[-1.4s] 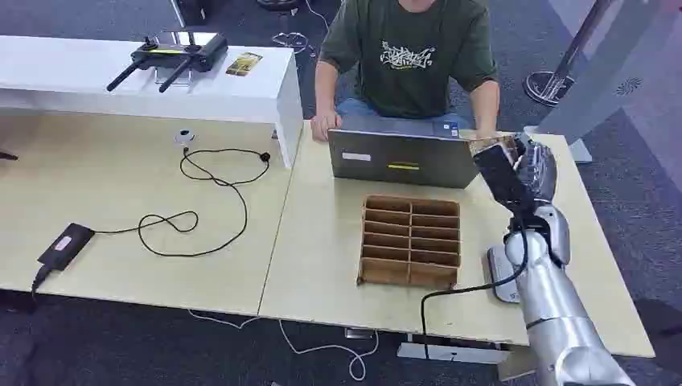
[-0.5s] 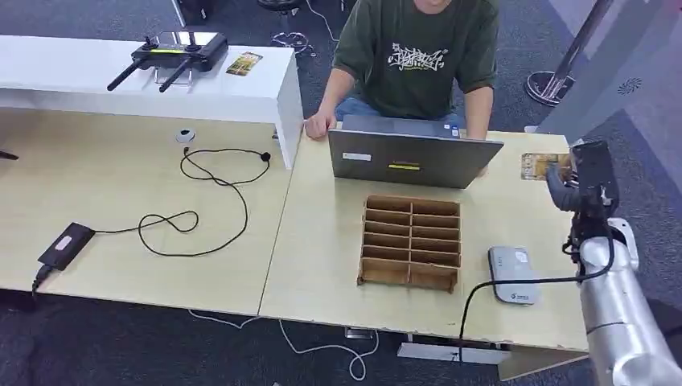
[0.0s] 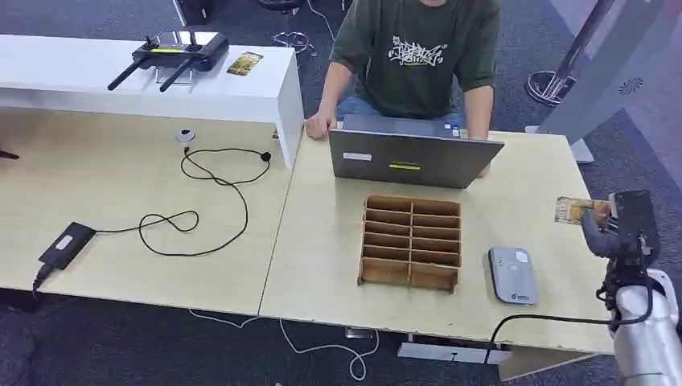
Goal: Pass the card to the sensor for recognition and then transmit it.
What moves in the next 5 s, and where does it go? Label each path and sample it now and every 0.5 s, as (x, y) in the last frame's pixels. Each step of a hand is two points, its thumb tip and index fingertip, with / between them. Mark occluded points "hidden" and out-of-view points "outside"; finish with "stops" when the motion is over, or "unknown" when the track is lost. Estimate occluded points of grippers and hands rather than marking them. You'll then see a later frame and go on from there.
yellow printed card: (582, 212) (581, 242) (580, 271) (561, 281) (537, 281) (530, 283) (529, 283) (556, 261) (580, 250) (589, 237) (588, 219)
five-fingered robot hand: (587, 213)/(599, 214) (586, 243)/(598, 244) (585, 272)/(598, 273) (566, 282)/(578, 283) (543, 281)/(555, 282) (536, 283)/(548, 284) (535, 283)/(547, 284) (561, 262)/(574, 264) (584, 254)/(596, 252) (590, 242)/(603, 237) (586, 223)/(600, 217)
human hand on the right: (473, 163)/(477, 177) (474, 164)/(477, 177) (474, 164)/(477, 177) (475, 166)/(477, 180) (477, 169)/(477, 183) (477, 171)/(476, 184) (477, 171)/(476, 184) (478, 171)/(478, 184) (488, 126)/(489, 139) (490, 109)/(491, 120) (487, 117)/(484, 128)

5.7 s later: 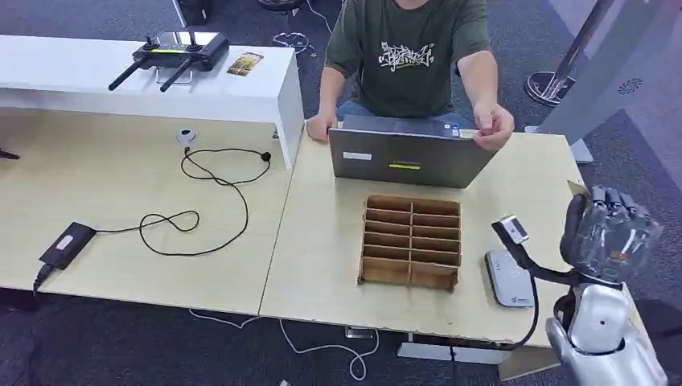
yellow printed card: (587, 194) (511, 128) (476, 90) (462, 90) (452, 90) (357, 75) (281, 64) stops
five-fingered robot hand: (580, 197)/(597, 190) (502, 137)/(515, 125) (468, 95)/(480, 82) (453, 97)/(466, 76) (442, 115)/(457, 59) (460, 136)/(486, 75) (479, 161)/(515, 99) (503, 205)/(544, 152) (516, 245)/(558, 195) (510, 277)/(546, 222) (485, 298)/(508, 239)
human hand on the left: (335, 127)/(327, 141) (334, 127)/(325, 140) (335, 127)/(326, 141) (336, 127)/(327, 140) (336, 127)/(327, 141) (335, 127)/(327, 140) (335, 127)/(326, 139) (335, 132)/(328, 146) (334, 158)/(332, 173) (334, 163)/(332, 178) (334, 163)/(333, 178)
human hand on the right: (483, 129)/(475, 138) (491, 126)/(475, 137) (466, 108)/(457, 127) (453, 99)/(445, 119) (451, 96)/(442, 109) (386, 76)/(379, 87) (363, 82)/(358, 93) (478, 170)/(475, 183) (474, 175)/(466, 188) stops

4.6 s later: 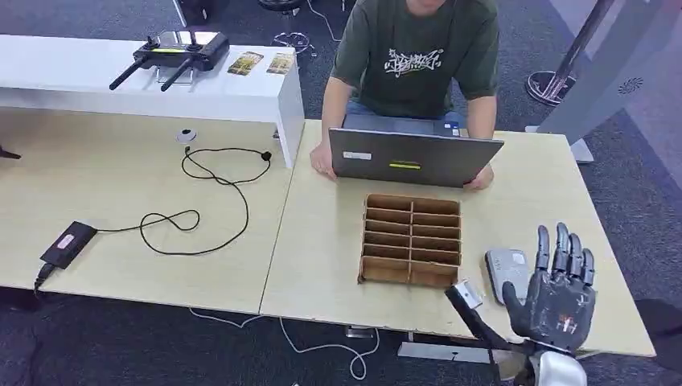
five-fingered robot hand: (507, 284)/(542, 227) (480, 302)/(500, 242) (458, 307)/(478, 246) (439, 303)/(469, 244) (433, 294)/(465, 238) (428, 282)/(460, 225) (434, 277)/(464, 221) (450, 285)/(471, 226) (452, 289)/(470, 231) (449, 292)/(463, 234) (445, 292)/(454, 236)

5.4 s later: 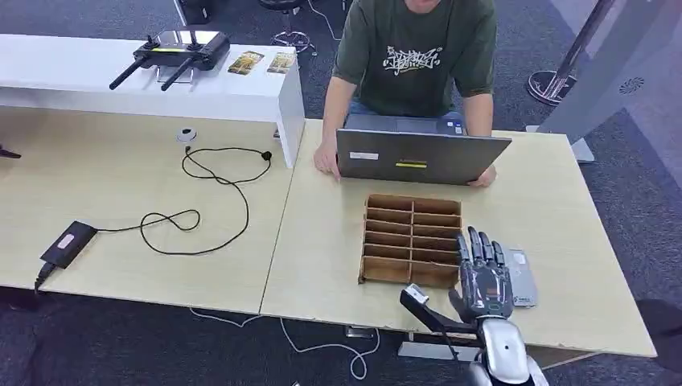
yellow printed card: hidden hidden hidden hidden hidden hidden hidden (448, 268) (455, 265) (473, 260) (508, 256)
five-fingered robot hand: (452, 291)/(460, 237) (449, 287)/(457, 231) (446, 283)/(453, 226) (445, 283)/(453, 226) (445, 290)/(457, 233) (444, 295)/(455, 237) (447, 284)/(454, 248) (452, 275)/(455, 260) (455, 271)/(460, 256) (473, 267)/(479, 250) (508, 270)/(515, 251)

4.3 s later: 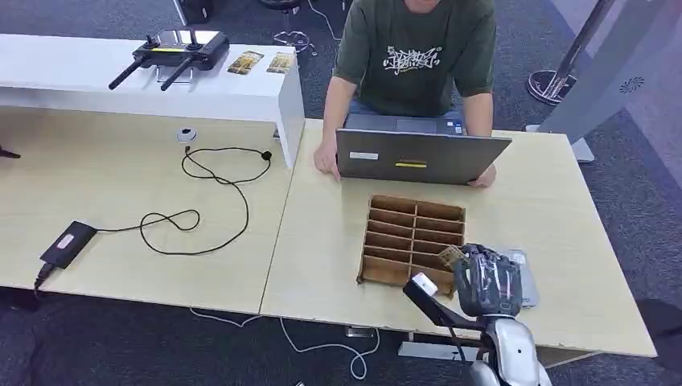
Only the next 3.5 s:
yellow printed card: (459, 261) (494, 257) (528, 253) (551, 252) (552, 242) (537, 202) (510, 159) (476, 128)
five-fingered robot hand: (458, 265)/(465, 250) (494, 269)/(500, 251) (530, 272)/(536, 252) (552, 274)/(560, 254) (553, 264)/(562, 244) (538, 222)/(546, 203) (513, 178)/(519, 158) (483, 143)/(487, 125)
human hand on the right: (477, 173)/(468, 186) (477, 173)/(468, 186) (477, 173)/(468, 186) (477, 173)/(468, 186) (478, 172)/(470, 184) (484, 167)/(481, 178) (480, 145)/(490, 152) (466, 121)/(472, 130)

